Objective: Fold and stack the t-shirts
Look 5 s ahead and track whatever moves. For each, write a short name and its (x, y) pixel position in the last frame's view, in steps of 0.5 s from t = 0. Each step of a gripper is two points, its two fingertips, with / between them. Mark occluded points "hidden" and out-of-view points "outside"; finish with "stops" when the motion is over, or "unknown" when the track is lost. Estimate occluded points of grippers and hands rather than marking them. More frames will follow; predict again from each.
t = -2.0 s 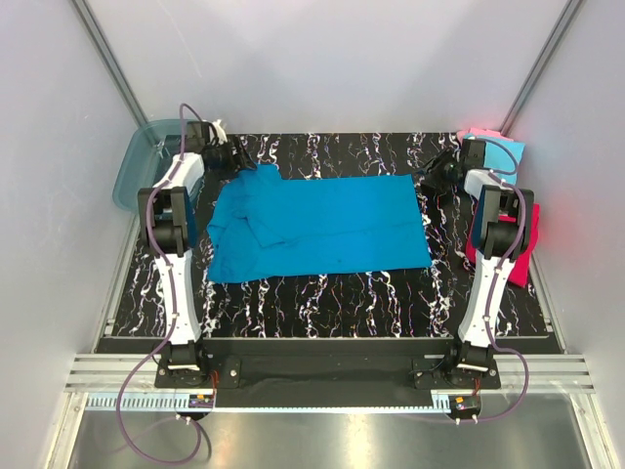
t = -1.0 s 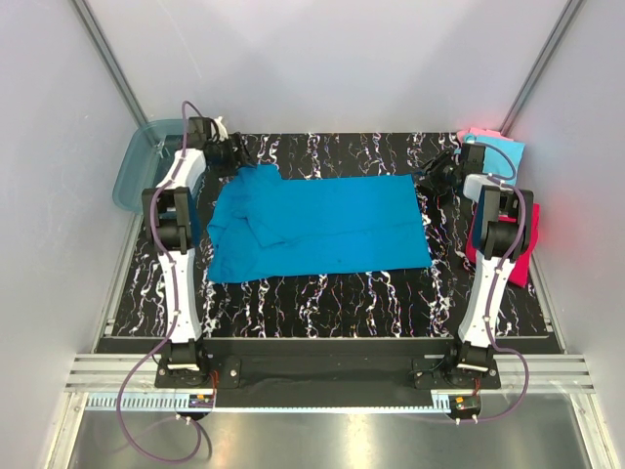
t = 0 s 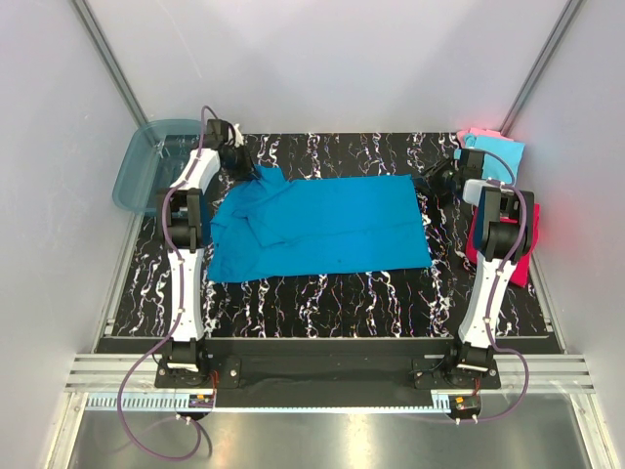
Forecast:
blue t-shirt: (318, 226) (318, 226) (318, 226) (318, 225) (318, 222) (318, 219) (317, 217) (317, 227) (317, 237) (318, 242) (318, 243)
robot's left gripper: (258, 178)/(261, 177) (257, 178)/(260, 177) (259, 178)/(259, 178) (258, 180)/(258, 180) (254, 160)/(254, 160) (250, 159)/(250, 159) (245, 170)/(245, 170) (241, 185)/(241, 185) (238, 219)/(238, 219) (227, 238)/(229, 236) (218, 258)/(233, 243)
robot's right gripper: (413, 176)/(415, 182) (404, 169)/(407, 177) (402, 178)/(402, 178) (403, 176)/(403, 176) (406, 170)/(406, 170) (415, 157)/(415, 157) (423, 180)/(423, 180) (433, 190)/(433, 190) (433, 231)/(433, 231) (433, 241)/(433, 241) (430, 235)/(436, 249)

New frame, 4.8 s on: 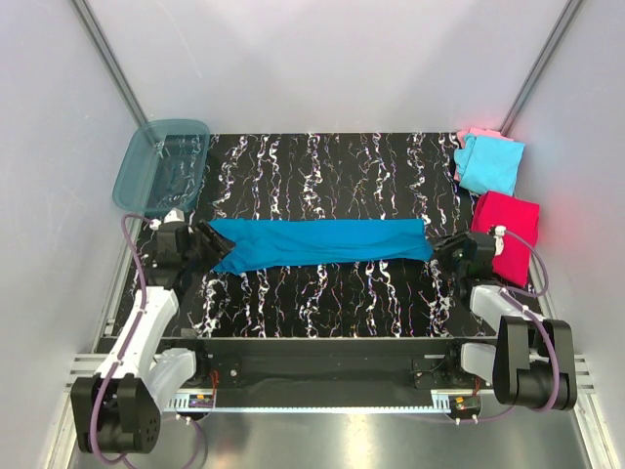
robot's left gripper: (219, 259)/(235, 244) (219, 262)/(232, 249) (229, 268)/(242, 256) (232, 270)/(245, 259) (234, 268)/(246, 258) (236, 268)/(248, 259) stops
robot's right gripper: (430, 237)/(435, 247) (437, 228)/(444, 242) (421, 241)/(429, 256) (418, 222)/(426, 237) (423, 217)/(433, 232) (422, 245)/(432, 259) (421, 252)/(432, 267) (421, 260)/(430, 273) (421, 255)/(429, 266) (425, 259)/(425, 259) (428, 233)/(428, 233)

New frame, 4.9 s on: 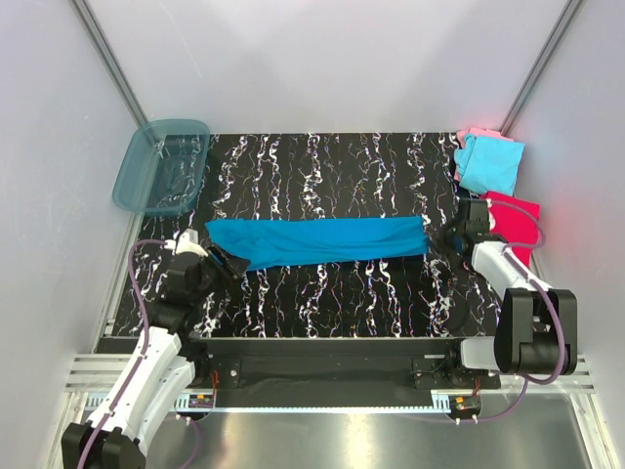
blue t-shirt: (317, 241) (321, 238) (330, 229) (322, 236) stops
robot's left gripper: (239, 270)/(250, 262) (239, 270)/(250, 262) (240, 271)/(251, 263) (240, 271)/(251, 263) (238, 268)/(249, 260) (237, 267)/(248, 259) (237, 265)/(247, 258) (236, 265)/(247, 258) (239, 270)/(254, 261) (238, 245)/(254, 235) (209, 238)/(228, 227)
robot's right gripper: (427, 240)/(427, 240) (422, 197)/(422, 197) (407, 163)/(407, 163) (411, 191)/(411, 191) (425, 207)/(425, 207) (434, 218)/(434, 218) (430, 236)/(436, 246) (431, 213)/(444, 232) (425, 214)/(437, 232) (421, 220)/(433, 239) (421, 220)/(432, 239)

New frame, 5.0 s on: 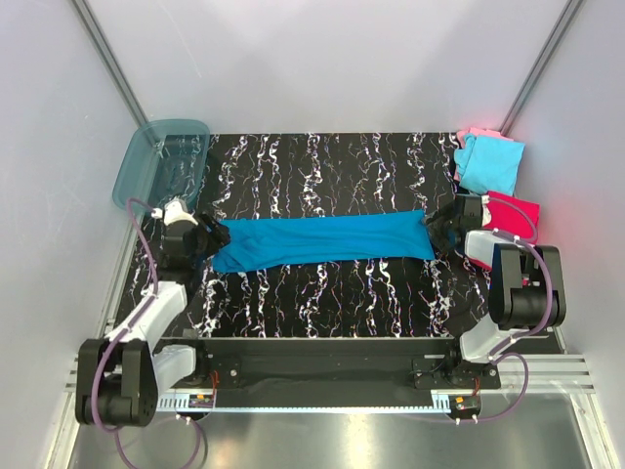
blue t-shirt: (320, 239) (320, 239) (320, 240) (321, 242) (325, 244) (329, 243) (333, 242) stops
robot's left gripper: (208, 239)/(227, 228) (212, 248)/(230, 235) (222, 244)/(237, 232) (234, 242)/(238, 239) (247, 224)/(247, 223) (291, 177)/(292, 177) (327, 176)/(327, 176) (337, 163)/(343, 163) (311, 158)/(330, 159) (276, 165)/(297, 166) (283, 220)/(301, 217)
robot's right gripper: (422, 220)/(432, 239) (421, 220)/(432, 239) (417, 217)/(429, 237) (420, 235)/(423, 239) (422, 250)/(422, 250) (389, 279)/(389, 279) (342, 312)/(342, 312) (314, 310)/(314, 310) (316, 300)/(329, 301) (333, 260)/(355, 264) (372, 201)/(390, 212)

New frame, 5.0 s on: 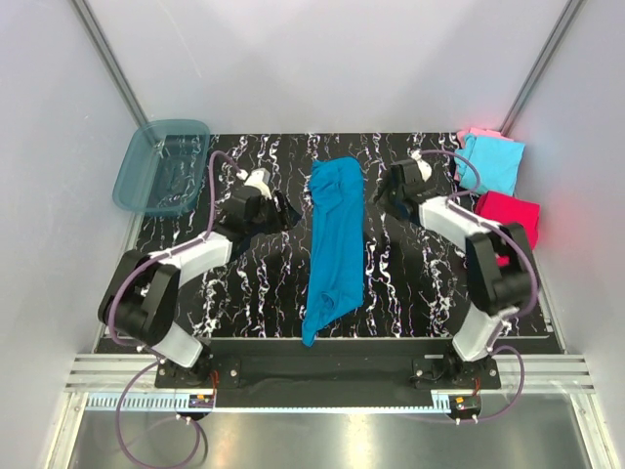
blue t-shirt: (335, 245) (335, 245) (335, 245) (335, 242) (338, 224) (338, 221) (337, 218) stops
robot's left gripper: (284, 219)/(302, 216) (295, 212)/(310, 208) (305, 193)/(317, 188) (321, 187)/(322, 186) (327, 155)/(327, 155) (304, 175)/(314, 164) (307, 190)/(322, 185) (289, 290)/(307, 290) (276, 304)/(295, 303) (271, 304)/(289, 302) (269, 303)/(286, 301)
robot's right gripper: (371, 198)/(388, 209) (360, 185)/(372, 195) (356, 183)/(358, 185) (357, 183)/(357, 183) (352, 153)/(352, 153) (360, 159)/(365, 166) (355, 169)/(363, 176) (357, 283)/(368, 288) (341, 273)/(351, 276) (329, 258)/(339, 261) (339, 258)/(339, 258)

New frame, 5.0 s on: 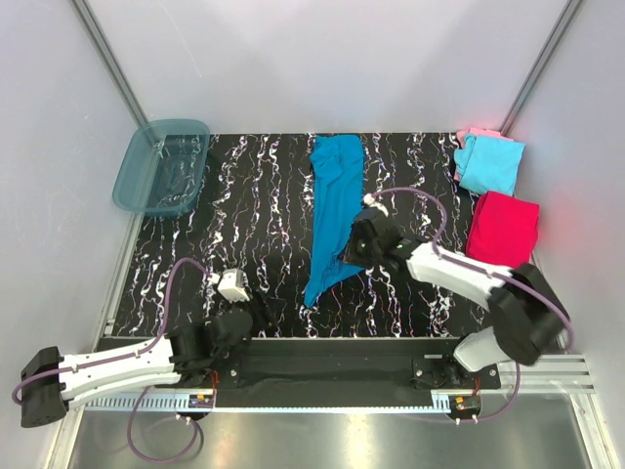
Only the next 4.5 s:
blue t-shirt: (336, 215) (344, 227) (347, 232) stops
robot's left gripper: (269, 303)/(286, 302) (268, 303)/(285, 301) (268, 302)/(286, 301) (288, 308)/(307, 307) (343, 310)/(360, 312) (338, 321)/(351, 322) (336, 320)/(350, 322) (328, 319)/(342, 320) (322, 321)/(336, 322) (330, 318)/(343, 318)
robot's right gripper: (340, 256)/(340, 256) (367, 285)/(367, 285) (368, 303)/(387, 310) (374, 308)/(392, 316) (376, 310)/(395, 317) (376, 307)/(393, 314) (380, 304)/(398, 311) (381, 289)/(402, 297) (384, 283)/(403, 292) (378, 296)/(395, 306)

